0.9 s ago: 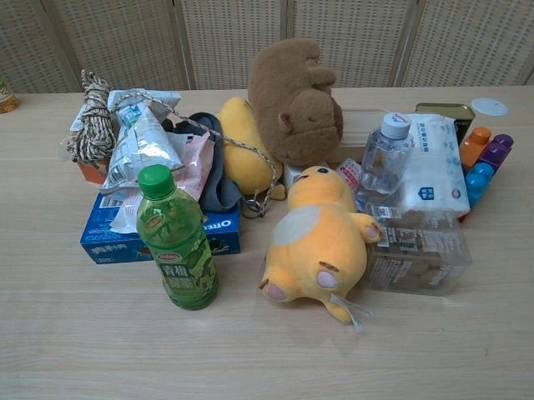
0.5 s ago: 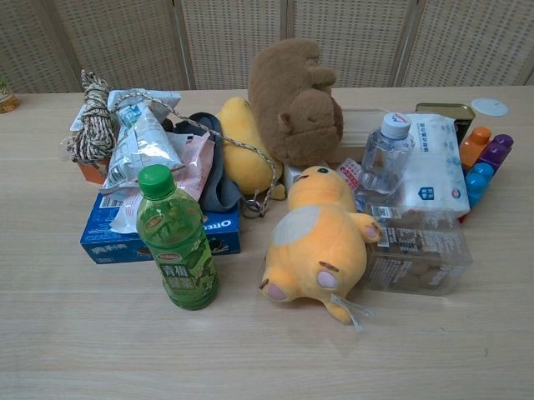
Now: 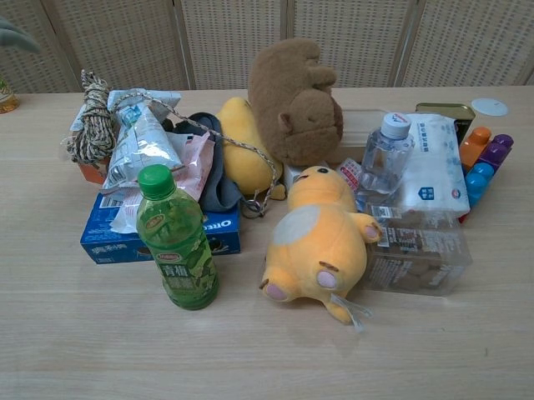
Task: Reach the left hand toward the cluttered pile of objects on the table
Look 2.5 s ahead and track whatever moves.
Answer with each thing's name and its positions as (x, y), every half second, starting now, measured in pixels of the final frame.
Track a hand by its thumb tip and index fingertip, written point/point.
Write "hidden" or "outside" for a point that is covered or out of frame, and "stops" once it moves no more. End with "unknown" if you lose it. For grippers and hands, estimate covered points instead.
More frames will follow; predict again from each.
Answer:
braided rope bundle with metal clasp: (95, 123) (95, 123) (102, 124) (102, 115) (87, 73) (57, 20)
silver snack bag: (140, 149) (140, 149) (136, 153) stops
left robot hand: (0, 93)/(39, 51) (46, 114)/(110, 68) (79, 130)/(146, 88) (86, 124)/(125, 95) (78, 96)/(96, 71) outside

